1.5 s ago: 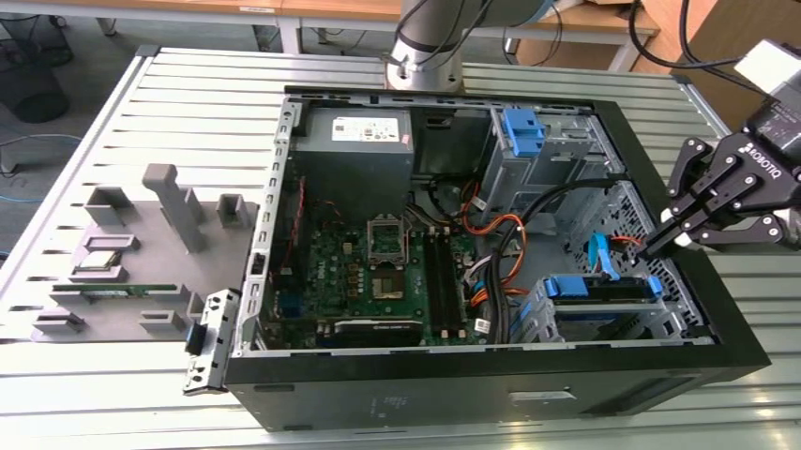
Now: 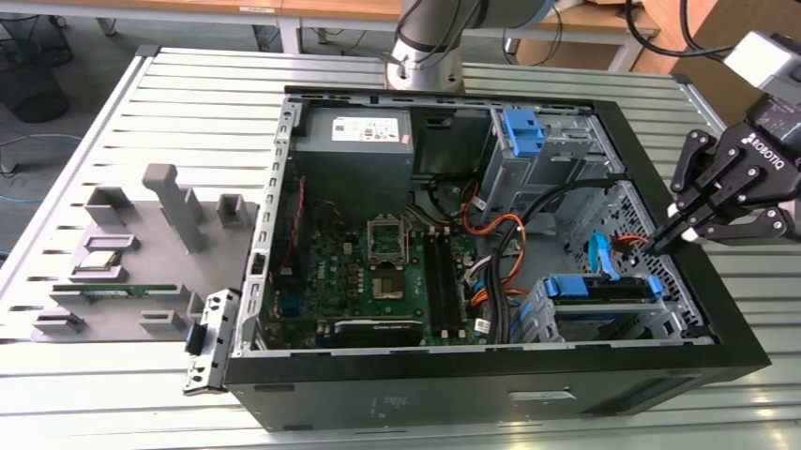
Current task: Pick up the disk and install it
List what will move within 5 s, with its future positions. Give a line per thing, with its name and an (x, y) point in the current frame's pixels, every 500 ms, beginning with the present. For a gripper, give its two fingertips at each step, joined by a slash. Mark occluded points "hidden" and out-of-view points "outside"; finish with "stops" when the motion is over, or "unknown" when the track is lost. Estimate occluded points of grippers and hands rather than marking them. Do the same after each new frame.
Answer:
gripper: (666, 242)/(670, 247) (659, 244)/(662, 249) (651, 246)/(654, 251) (650, 247)/(653, 253) (649, 250)/(652, 255) (647, 252)/(650, 257) (649, 252)/(652, 258) (647, 253)/(649, 259) stops

